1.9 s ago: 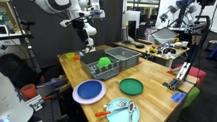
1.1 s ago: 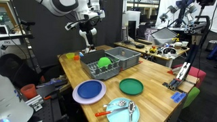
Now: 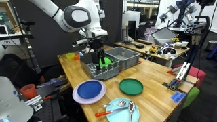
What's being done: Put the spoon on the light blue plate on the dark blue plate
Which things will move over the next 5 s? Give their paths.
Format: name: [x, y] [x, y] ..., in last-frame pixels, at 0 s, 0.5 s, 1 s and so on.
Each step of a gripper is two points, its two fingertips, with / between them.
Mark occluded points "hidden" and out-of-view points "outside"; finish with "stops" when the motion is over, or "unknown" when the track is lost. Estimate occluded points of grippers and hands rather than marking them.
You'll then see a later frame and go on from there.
gripper: [100, 69]/[104, 64] [98, 79]/[103, 73] [100, 90]/[103, 81] [102, 91]/[104, 81] [103, 96]/[107, 86] [104, 104]/[108, 94] [107, 105]/[110, 94] [109, 105]/[110, 94] [106, 104]/[105, 92] [103, 105]/[101, 93] [103, 108]/[101, 95]

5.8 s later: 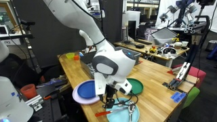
small metal spoon: [116, 104] [116, 104] [116, 104] [116, 104] [116, 104] [116, 104] [116, 104] [116, 104] [117, 103] [117, 97] [113, 87]
gripper: [106, 108]/[104, 95] [106, 110]/[104, 96] [105, 108]/[104, 98] [105, 108]/[104, 98] [105, 106]/[104, 100] [105, 105]/[105, 101] [104, 109]/[104, 103] [104, 108]/[104, 105] [105, 107]/[105, 105] [109, 102]/[108, 99] [106, 91]/[105, 88]

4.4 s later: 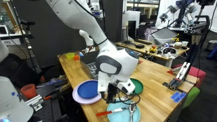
small metal spoon: [118, 100] [115, 88] [103, 82] [94, 80] [90, 79] [87, 81] [81, 85] [83, 84] [85, 89] [87, 91] [88, 92]
gripper: [108, 104]/[108, 101] [108, 93]/[107, 90] [97, 87]/[96, 85] [87, 85]/[85, 83] [87, 85]/[85, 83] [83, 89]/[80, 88] [81, 91]/[78, 91] [84, 90]/[81, 90] [85, 95]/[83, 95] [89, 97]/[86, 98] [89, 99]/[86, 99]

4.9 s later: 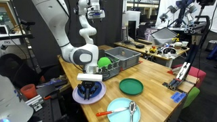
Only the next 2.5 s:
gripper: [89, 99]/[86, 99] [89, 99]/[86, 99] [93, 98]/[84, 98] [95, 98]/[82, 97] [94, 95]/[82, 94] [92, 91]/[79, 91]

